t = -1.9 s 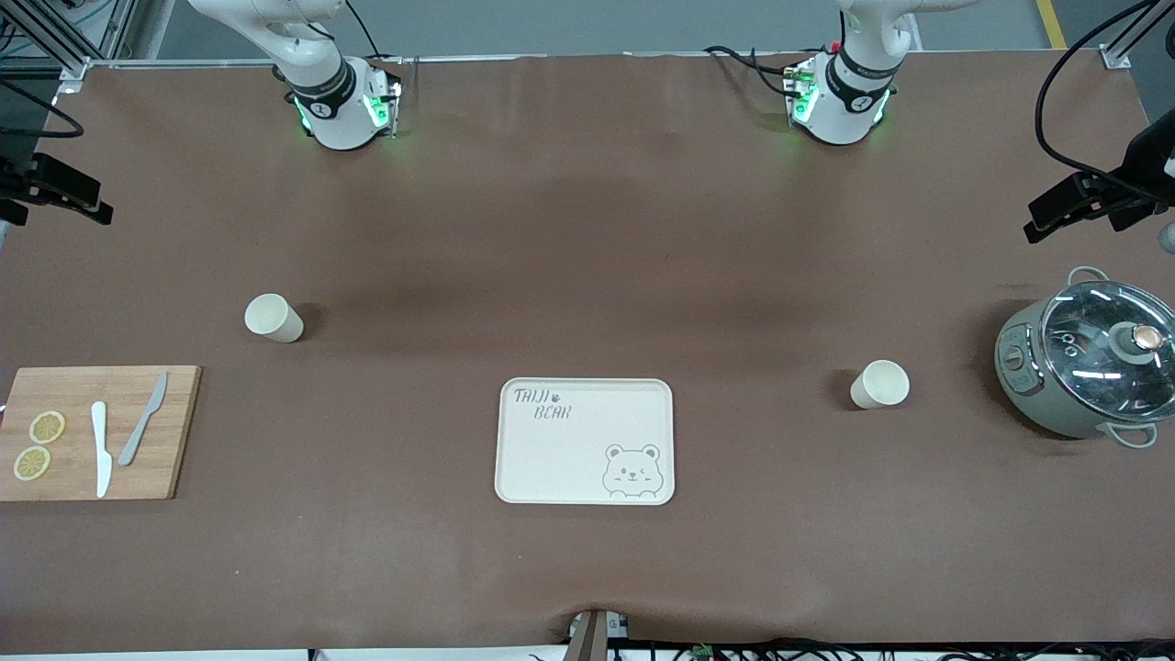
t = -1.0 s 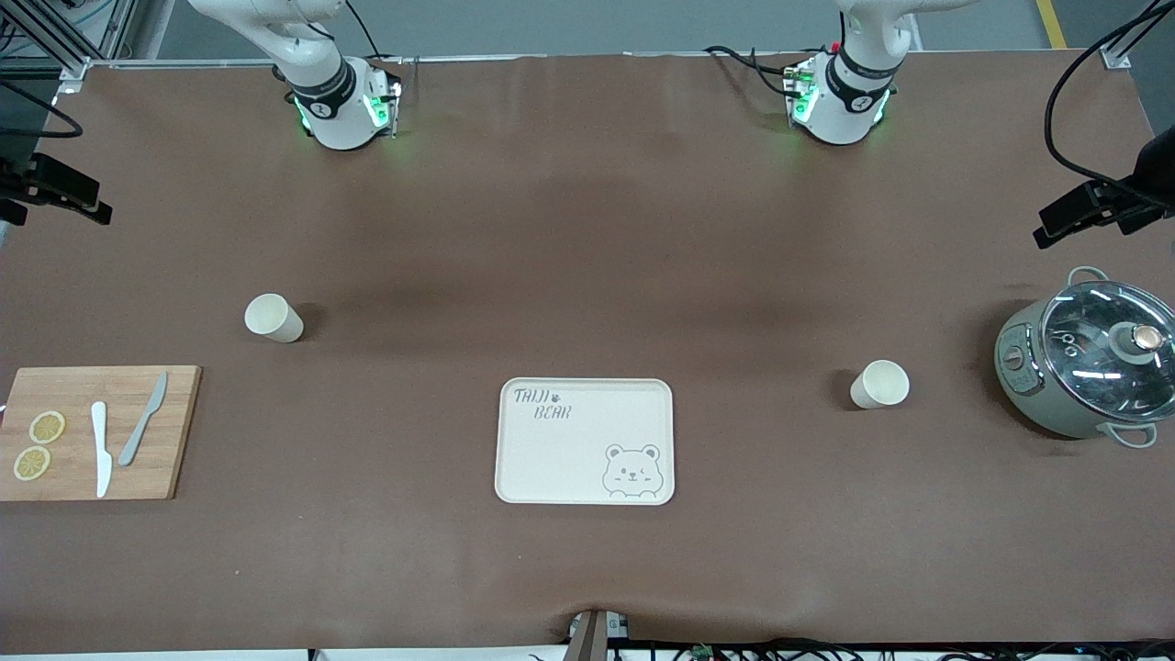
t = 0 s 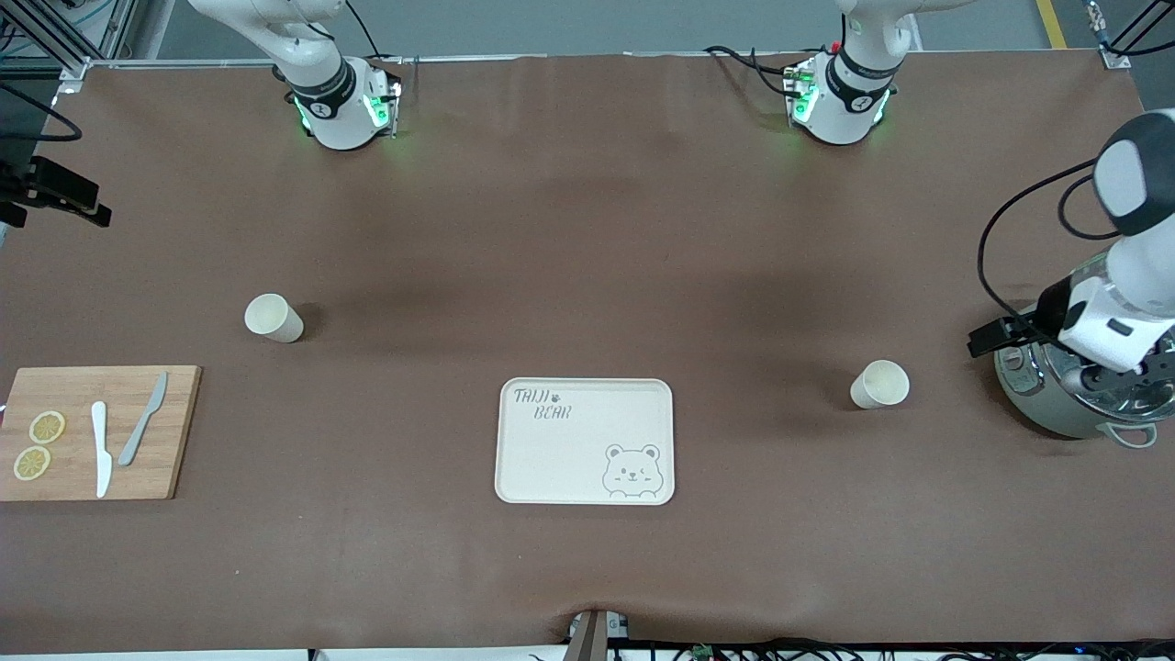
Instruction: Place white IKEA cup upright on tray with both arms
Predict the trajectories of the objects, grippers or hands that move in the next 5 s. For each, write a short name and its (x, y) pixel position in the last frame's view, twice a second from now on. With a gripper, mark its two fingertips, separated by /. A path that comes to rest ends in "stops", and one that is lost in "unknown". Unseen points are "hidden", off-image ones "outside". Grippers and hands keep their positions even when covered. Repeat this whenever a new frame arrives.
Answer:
white cup: (879, 384) (879, 384) (876, 385) (855, 390) (835, 395) (797, 399) (708, 401) (663, 401) (650, 400) stops
robot's left gripper: (974, 355)/(1034, 344) (914, 378)/(966, 369) (885, 384)/(919, 378) (887, 386)/(895, 385) (876, 397)/(877, 397) (814, 402)/(816, 402) (714, 403)/(715, 402) (676, 400)/(678, 399) (659, 396)/(662, 395) (648, 409)/(682, 396) (682, 419)/(730, 397)
robot's right gripper: (28, 220)/(106, 219) (39, 236)/(116, 236) (57, 261)/(131, 262) (67, 292)/(140, 294) (92, 284)/(158, 287) (112, 286)/(172, 292) (164, 308)/(218, 311) (193, 302)/(240, 306) (219, 305)/(253, 309) (251, 308)/(255, 308) (258, 302)/(259, 302)

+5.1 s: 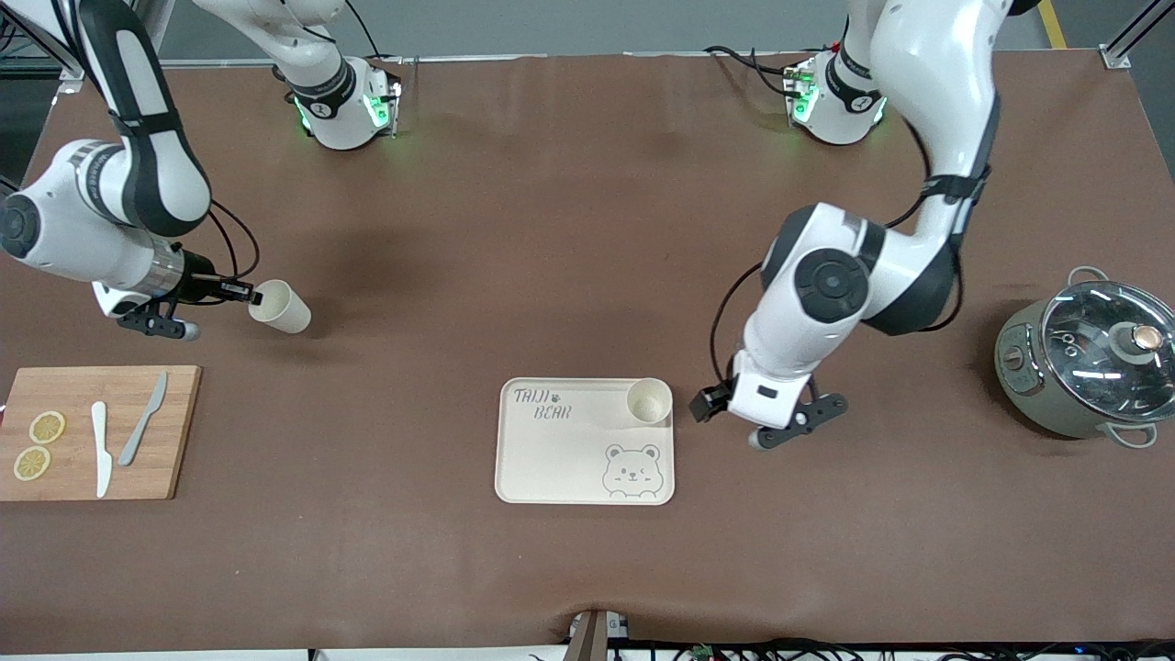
white cup: (281, 307) (288, 333) (390, 388) (491, 408) (509, 413) (523, 417) stops
robot's left gripper: (706, 417)/(756, 394) (819, 397)/(877, 376) (892, 360)/(955, 337) (1010, 327)/(1080, 307) (1024, 275)/(1098, 255) (1026, 263)/(1101, 243) (1025, 265)/(1101, 248) (1023, 264)/(1099, 247) (1012, 236)/(1090, 224) (1005, 225)/(1083, 218) (1005, 203)/(1083, 196)
robot's right gripper: (256, 299)/(257, 299) (268, 322)/(269, 322) (373, 374)/(374, 375) (487, 390)/(487, 391) (519, 400)/(520, 401) (517, 396)/(521, 404) (515, 385)/(525, 410) (482, 378)/(504, 426) (360, 358)/(383, 413) (216, 314)/(251, 361) (100, 268)/(152, 295)

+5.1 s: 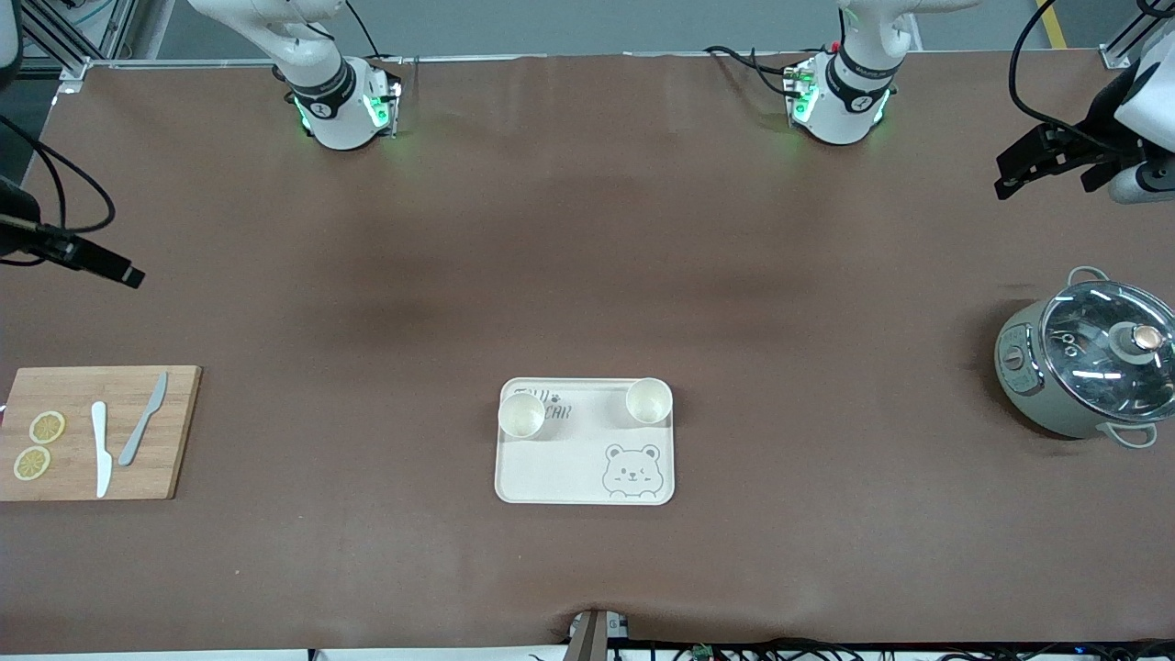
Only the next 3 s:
robot's right gripper: (79, 259)/(138, 280) (29, 242)/(106, 237) (34, 237)/(110, 233) (38, 235)/(113, 232) stops

